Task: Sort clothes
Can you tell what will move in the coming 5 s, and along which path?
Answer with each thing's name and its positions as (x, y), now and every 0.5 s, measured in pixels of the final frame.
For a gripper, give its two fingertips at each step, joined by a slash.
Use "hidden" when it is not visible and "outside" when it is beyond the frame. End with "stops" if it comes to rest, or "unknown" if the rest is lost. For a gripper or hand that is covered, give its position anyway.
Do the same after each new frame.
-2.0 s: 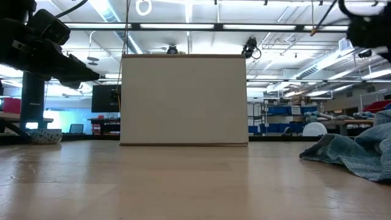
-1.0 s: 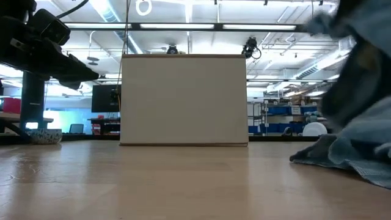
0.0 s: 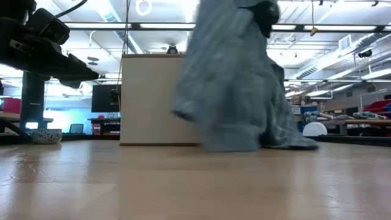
blue striped cloth: (238, 82) (215, 89) (214, 96) (214, 103) (214, 102) (214, 101) (214, 101) (214, 101) (213, 99) (211, 97) (211, 84)
robot's left gripper: (97, 75)/(90, 71) (96, 78)/(89, 75) (96, 78)/(89, 75) (96, 78)/(89, 75) (96, 80)/(88, 77) (96, 81)/(88, 78) (94, 80)/(86, 77) (94, 81)/(86, 77) stops
robot's right gripper: outside outside (194, 45)/(195, 46) (162, 105)/(165, 107) (167, 69)/(174, 76) (219, 32)/(224, 38) (276, 49)/(280, 53) (285, 114)/(289, 115) (271, 128)/(278, 128) (260, 139)/(260, 139) (227, 42)/(227, 42)

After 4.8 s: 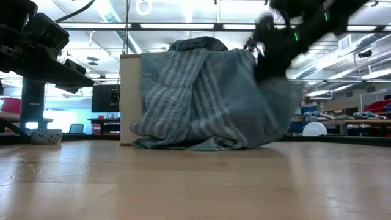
blue striped cloth: (211, 97) (211, 64) (192, 63) (178, 79) (178, 76) (177, 73) (172, 75) (165, 79) (159, 84) stops
white cardboard box: (183, 100) (184, 100) (184, 100) (184, 100) (184, 100) (184, 100) (179, 100) (172, 100) (165, 100) stops
robot's right gripper: (242, 86)/(242, 86) (202, 3)/(202, 3) (168, 22)/(168, 22) (161, 90)/(161, 91) (155, 92)/(163, 97) (180, 31)/(186, 39) (202, 58)/(209, 64) (167, 105)/(173, 109) (171, 92)/(176, 97) (199, 51)/(204, 56) (236, 60)/(240, 64)

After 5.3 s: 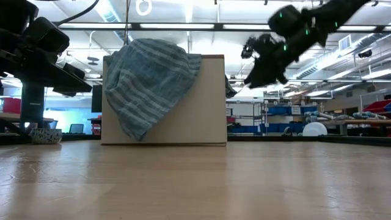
blue striped cloth: (158, 84) (156, 84) (155, 84) (154, 84) (154, 84) (161, 85) (167, 85) (171, 86) (171, 86) (171, 86) (167, 82)
white cardboard box: (164, 100) (164, 100) (164, 100) (164, 100) (165, 100) (171, 100) (177, 100) (180, 100) stops
robot's right gripper: (243, 83)/(248, 87) (224, 100)/(227, 102) (212, 58)/(212, 58) (167, 49)/(167, 49) (147, 80)/(150, 83) (155, 88)/(162, 94) (179, 68)/(184, 74) (201, 25)/(205, 34) (230, 32)/(232, 40) (185, 97)/(192, 99) (162, 133)/(172, 131)

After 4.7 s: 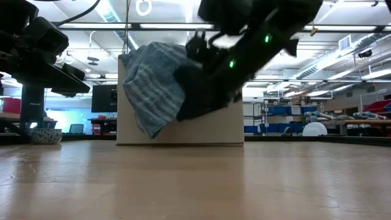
blue striped cloth: (171, 86) (165, 80) (166, 65) (171, 71) (172, 73) (172, 74) (174, 82) (176, 92) (175, 88) stops
robot's left gripper: (88, 89)/(78, 86) (89, 88)/(79, 84) (89, 87)/(79, 84) (89, 87)/(80, 83) (89, 88)/(79, 84) (89, 88)/(79, 84) (89, 87)/(79, 84) (89, 87)/(79, 84) (89, 87)/(79, 84) (90, 88)/(80, 85) (91, 75)/(83, 72)
robot's right gripper: (180, 118)/(189, 117) (147, 125)/(157, 122) (138, 31)/(144, 29) (168, 31)/(171, 31) (175, 40)/(177, 41) (165, 29)/(169, 34) (176, 74)/(184, 79) (183, 92)/(192, 97) (184, 55)/(191, 63) (209, 15)/(210, 16) (250, 25)/(250, 26)

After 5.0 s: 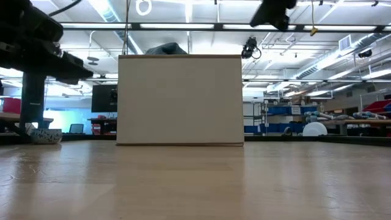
robot's left gripper: (91, 75)/(83, 72) (87, 55)/(76, 50) (98, 51)/(89, 46) (105, 61)/(100, 58) stops
robot's right gripper: (250, 25)/(250, 26) (269, 40)/(269, 41) (271, 42)/(271, 44) (268, 46)/(267, 47) (269, 57)/(269, 58) (286, 83)/(285, 84) (299, 92)/(298, 93) (305, 100)/(305, 100) (309, 83)/(308, 84) (305, 81)/(304, 82) (299, 87)/(298, 88)

